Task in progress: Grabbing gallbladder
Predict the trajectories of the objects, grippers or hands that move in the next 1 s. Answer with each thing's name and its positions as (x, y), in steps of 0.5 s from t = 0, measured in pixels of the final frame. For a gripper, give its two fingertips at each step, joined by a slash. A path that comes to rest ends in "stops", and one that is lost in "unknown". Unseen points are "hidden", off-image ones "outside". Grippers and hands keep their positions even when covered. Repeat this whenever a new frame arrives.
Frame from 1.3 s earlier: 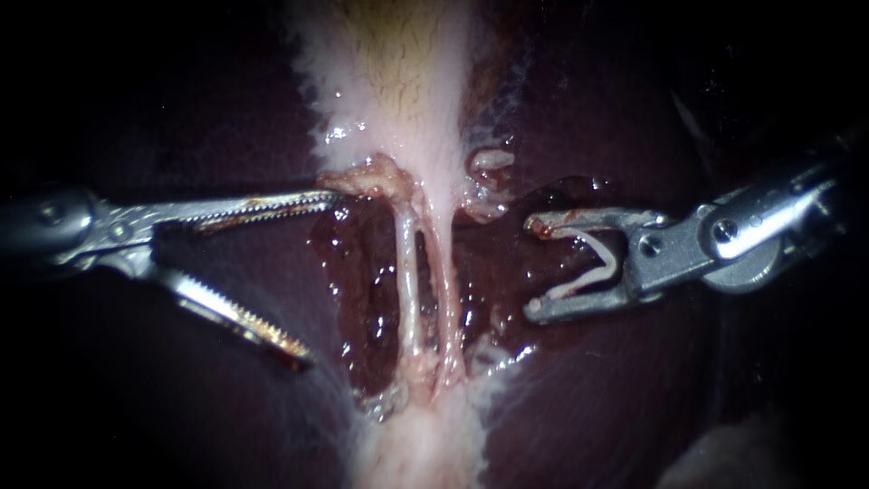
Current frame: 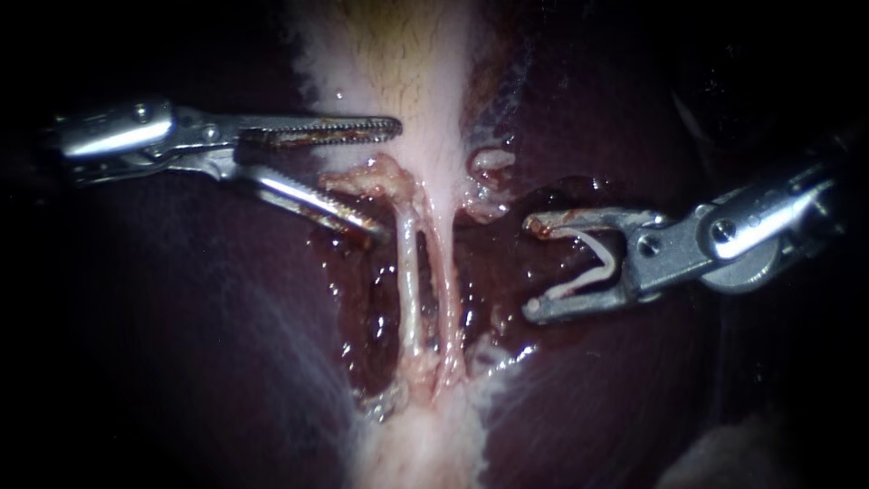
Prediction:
left gripper: (399, 128)/(388, 235) (394, 164)/(389, 190) (376, 173)/(373, 183)

